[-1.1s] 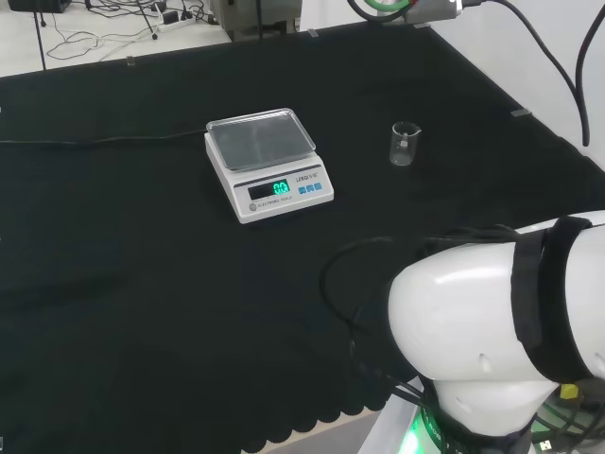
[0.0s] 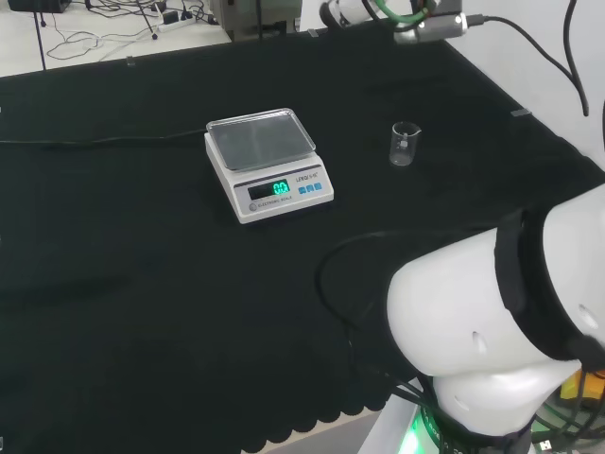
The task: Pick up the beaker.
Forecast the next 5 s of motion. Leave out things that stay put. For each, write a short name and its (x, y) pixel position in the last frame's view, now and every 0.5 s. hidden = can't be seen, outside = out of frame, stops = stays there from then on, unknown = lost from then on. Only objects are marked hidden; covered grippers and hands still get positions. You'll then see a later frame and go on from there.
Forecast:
robot's hand: outside (369, 19) (376, 39) (393, 47) (414, 39) (398, 72) (392, 86) (392, 99) (395, 109) (394, 115) (392, 119)

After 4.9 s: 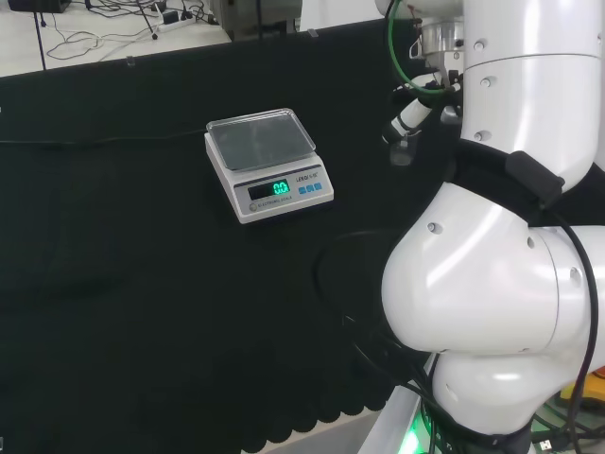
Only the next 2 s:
small clear glass beaker: (405, 144) (405, 144) (404, 144) (401, 141) (395, 127)
robot's hand: (391, 116) (394, 127) (394, 133) (400, 141) (405, 129)

